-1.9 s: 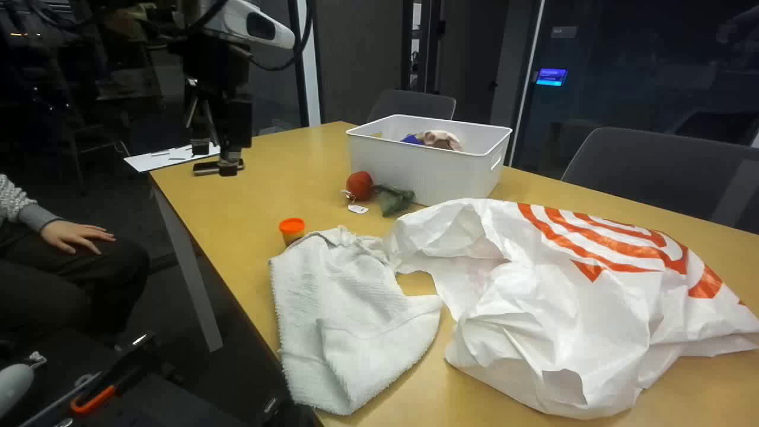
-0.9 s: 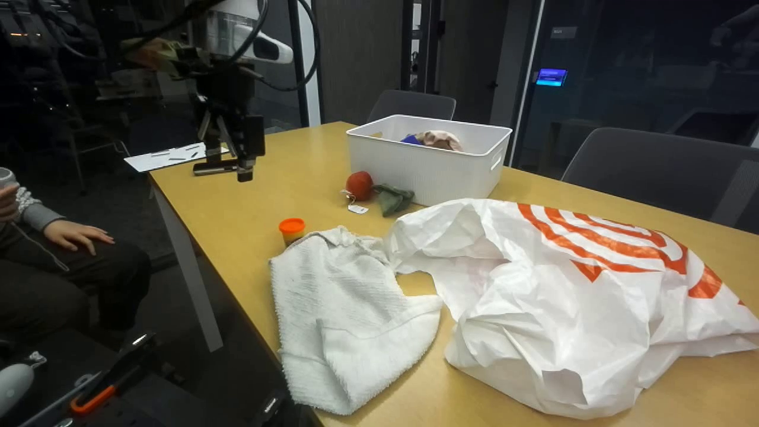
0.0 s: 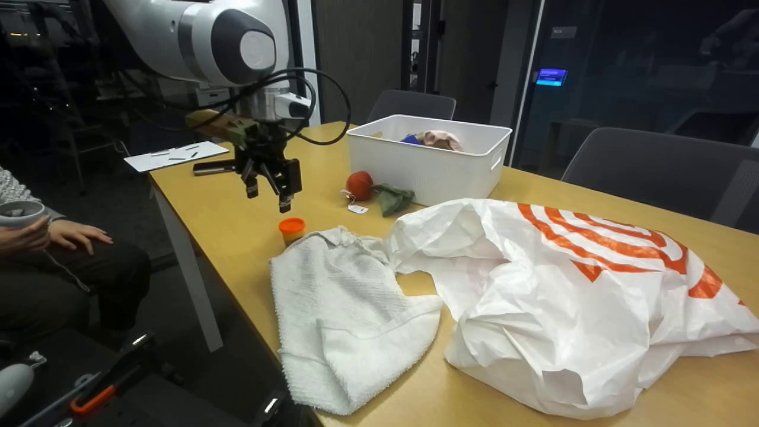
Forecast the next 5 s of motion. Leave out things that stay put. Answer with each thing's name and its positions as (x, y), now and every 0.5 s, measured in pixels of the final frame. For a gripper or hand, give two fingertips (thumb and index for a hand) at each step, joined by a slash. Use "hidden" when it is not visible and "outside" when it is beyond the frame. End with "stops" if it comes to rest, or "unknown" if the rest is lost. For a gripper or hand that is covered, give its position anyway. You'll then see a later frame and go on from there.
small tub with orange lid: (293, 234) (293, 234) (287, 231) (296, 207) (331, 199) (363, 233) (395, 243) (439, 258) (484, 269) hidden hidden
white VR controller: (19, 225) (11, 229) (2, 206) hidden (12, 261) (43, 266) (79, 284) (105, 305) (112, 317) (81, 300) (21, 250)
human hand on the left: (46, 218)/(49, 231) (39, 219)/(40, 232) (19, 197)/(24, 211) outside (24, 253)/(15, 270) (63, 256)/(56, 273) (98, 274)/(95, 289) (122, 294)/(120, 309) (129, 306)/(127, 321) (98, 295)/(97, 309) (38, 253)/(38, 268)
gripper: (285, 211)/(255, 198) (305, 232)/(273, 222) (297, 237)/(276, 231) (303, 214)/(285, 214) (338, 197)/(323, 197) (372, 242)/(359, 240) (402, 251)/(387, 250) (447, 267)/(429, 265) (508, 283)/(486, 281) (527, 280)/(493, 277) (478, 257)/(444, 250)

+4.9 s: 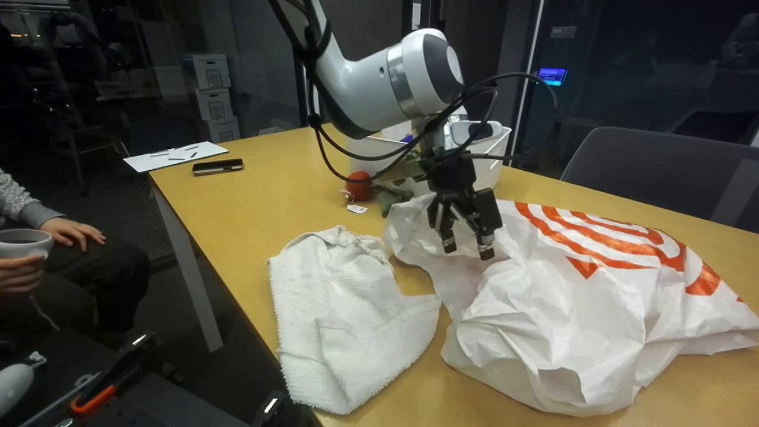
white plastic bag with red logo: (567, 297) (508, 279) (475, 283) (457, 287) (452, 289) stops
white VR controller: (24, 253) (4, 238) (10, 255) (5, 248) hidden hidden hidden (8, 228) (12, 232) (25, 246) (44, 249)
human hand on the left: (42, 257)/(43, 272) (17, 230)/(6, 249) (21, 240)/(9, 257) (7, 239)/(4, 254) outside outside outside (27, 234)/(17, 247) (34, 232)/(31, 246) (49, 250)/(45, 263) (66, 256)/(56, 271)
gripper: (491, 261)/(456, 256) (410, 232)/(380, 230) (370, 215)/(356, 237) (367, 191)/(374, 236) (371, 202)/(387, 222) (347, 166)/(361, 172) (302, 144)/(307, 140) (285, 182)/(279, 164) (267, 235)/(254, 214) (305, 244)/(286, 227) (315, 248)/(295, 228)

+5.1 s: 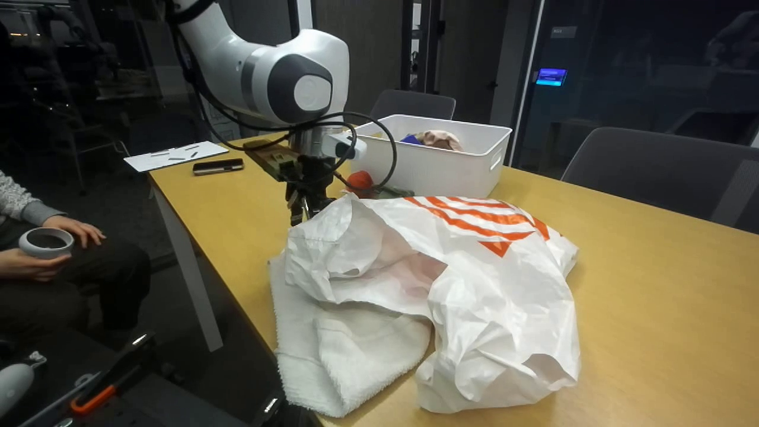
white towel: (346, 321) (346, 321) (346, 321) (340, 315) (318, 287) (290, 240) (276, 208) (279, 220) (280, 232) stops
white VR controller: (46, 249) (54, 252) (55, 252) (47, 234) (34, 195) (21, 171) (12, 171) (15, 201) (35, 231) (22, 212) (12, 209)
human hand on the left: (69, 256)/(57, 272) (72, 261)/(61, 274) (72, 258)/(64, 271) (68, 241)/(62, 253) (62, 200)/(58, 212) (52, 173)/(49, 186) (39, 174)/(40, 190) (37, 211)/(30, 223) (59, 239)/(52, 250) (50, 219)/(39, 232) (38, 212)/(32, 226)
human hand on the right: (71, 241)/(85, 247) (85, 218)/(99, 224) (89, 206)/(102, 214) (70, 224)/(80, 232) (51, 241)/(62, 249) (52, 242)/(62, 249) (52, 242)/(62, 249) (52, 243)/(62, 250) (54, 243)/(66, 251) (53, 243)/(63, 250) (50, 243)/(59, 250)
gripper: (317, 248)/(296, 227) (319, 250)/(300, 229) (328, 258)/(316, 241) (329, 253)/(326, 249) (304, 214)/(303, 213) (275, 159)/(274, 158) (266, 127)/(265, 126) (273, 167)/(271, 166) (262, 208)/(260, 207) (277, 238)/(274, 235) (286, 223)/(266, 211)

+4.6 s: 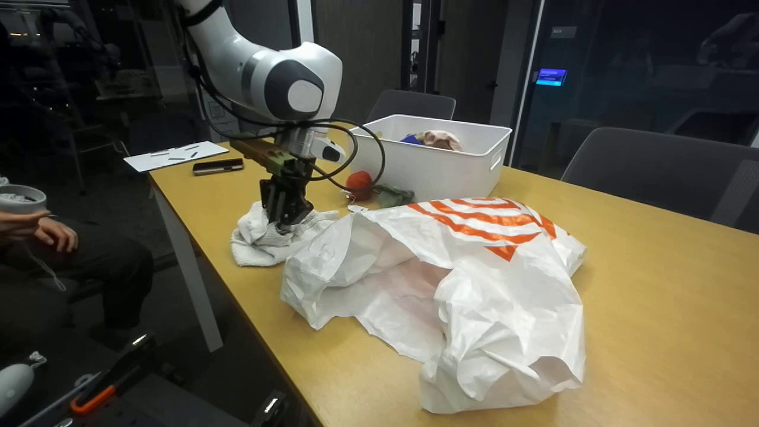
white towel: (280, 236) (280, 234) (280, 233) (281, 233) (281, 234) (282, 235) (302, 230) (318, 196) (315, 141) (298, 179) (285, 216)
white VR controller: (18, 206) (11, 210) (3, 213) (5, 215) (8, 217) (12, 218) (5, 187) hidden hidden hidden hidden
human hand on the left: (47, 213)/(36, 227) (35, 212)/(31, 226) (23, 210)/(27, 225) (27, 212)/(30, 226) (33, 214)/(34, 228) (39, 216)/(39, 229) (20, 183)/(24, 197) outside outside outside outside
gripper: (279, 239)/(272, 234) (288, 215)/(264, 203) (293, 195)/(258, 183) (300, 224)/(263, 220) (293, 235)/(260, 230) (284, 234)/(270, 232) (302, 219)/(296, 218) (319, 171)/(313, 171) (311, 121)/(307, 122) (280, 141)/(280, 140) (256, 190)/(260, 188)

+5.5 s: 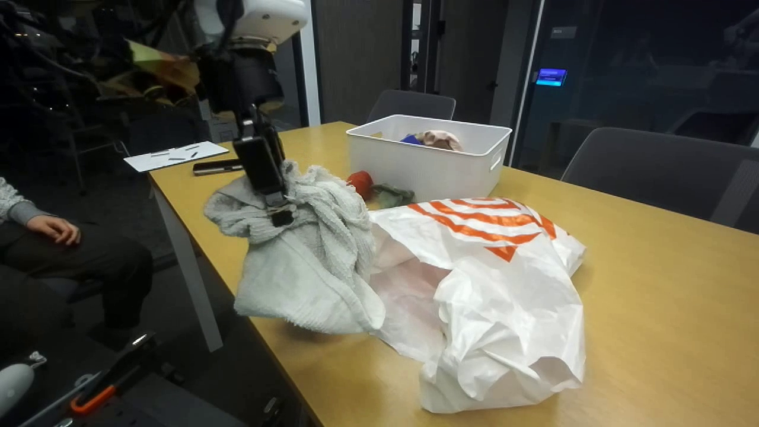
white towel: (304, 251) (310, 288) (320, 269) (313, 256) (316, 267) (327, 290) (349, 296) (391, 286) (421, 278) (416, 273) (412, 269)
white plastic bag with red logo: (447, 294) (447, 294) (446, 294) (446, 294) (447, 294) (452, 294) (470, 293) (508, 289) (536, 286) stops
white VR controller: hidden (7, 247) (32, 247) (60, 264) (66, 292) (64, 305) (61, 301) (60, 299) (52, 287) (26, 251) (4, 221)
human hand on the left: outside (24, 249)/(12, 264) (57, 259)/(39, 275) (72, 283)/(49, 294) (70, 312)/(46, 321) (74, 318)/(57, 330) (78, 307)/(71, 322) (79, 303)/(77, 319) (71, 290)/(72, 307) (38, 254)/(38, 270) (9, 223)/(9, 238)
gripper: (285, 221)/(287, 219) (300, 263)/(299, 260) (322, 246)/(316, 244) (308, 231)/(303, 226) (306, 247)/(304, 241) (328, 278)/(327, 272) (372, 303)/(369, 297) (422, 282)/(418, 278) (440, 275)/(436, 272) (442, 274)/(428, 262) (435, 266)/(414, 248)

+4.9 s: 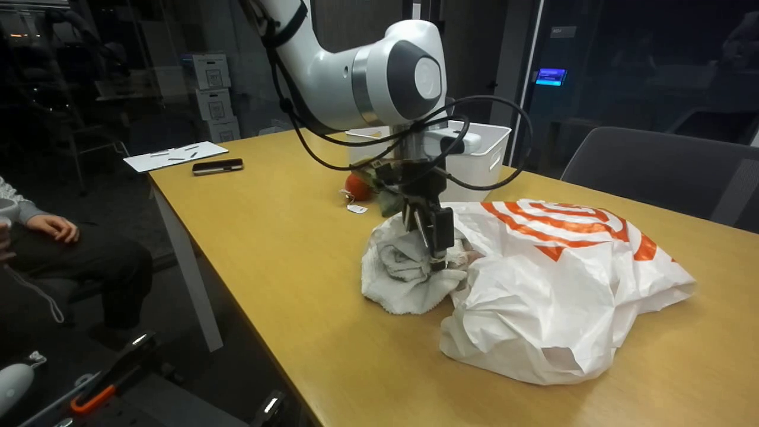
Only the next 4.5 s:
white towel: (412, 269) (412, 269) (412, 269) (411, 269) (410, 268) (411, 268) (417, 271) (396, 278) (385, 282) (384, 282)
white plastic bag with red logo: (537, 287) (537, 287) (537, 287) (538, 288) (539, 288) (534, 285) (526, 268) (497, 245) (484, 245) (482, 256)
white VR controller: (4, 221) hidden (38, 241) (32, 234) (25, 225) (11, 193) hidden (9, 193) (9, 197) (9, 203)
human hand on the left: (9, 223)/(9, 238) outside (65, 237)/(70, 251) (61, 231)/(63, 245) (54, 221)/(54, 235) (29, 186)/(28, 200) outside (32, 192)/(26, 205) (30, 194)/(24, 207) (28, 197)/(21, 210)
gripper: (438, 271)/(419, 254) (394, 216)/(373, 203) (377, 214)/(354, 201) (392, 245)/(373, 236) (391, 241)/(387, 240) (385, 241)/(385, 241) (395, 191)/(395, 191) (394, 116)/(394, 116) (355, 184)/(355, 184) (346, 212)/(339, 211)

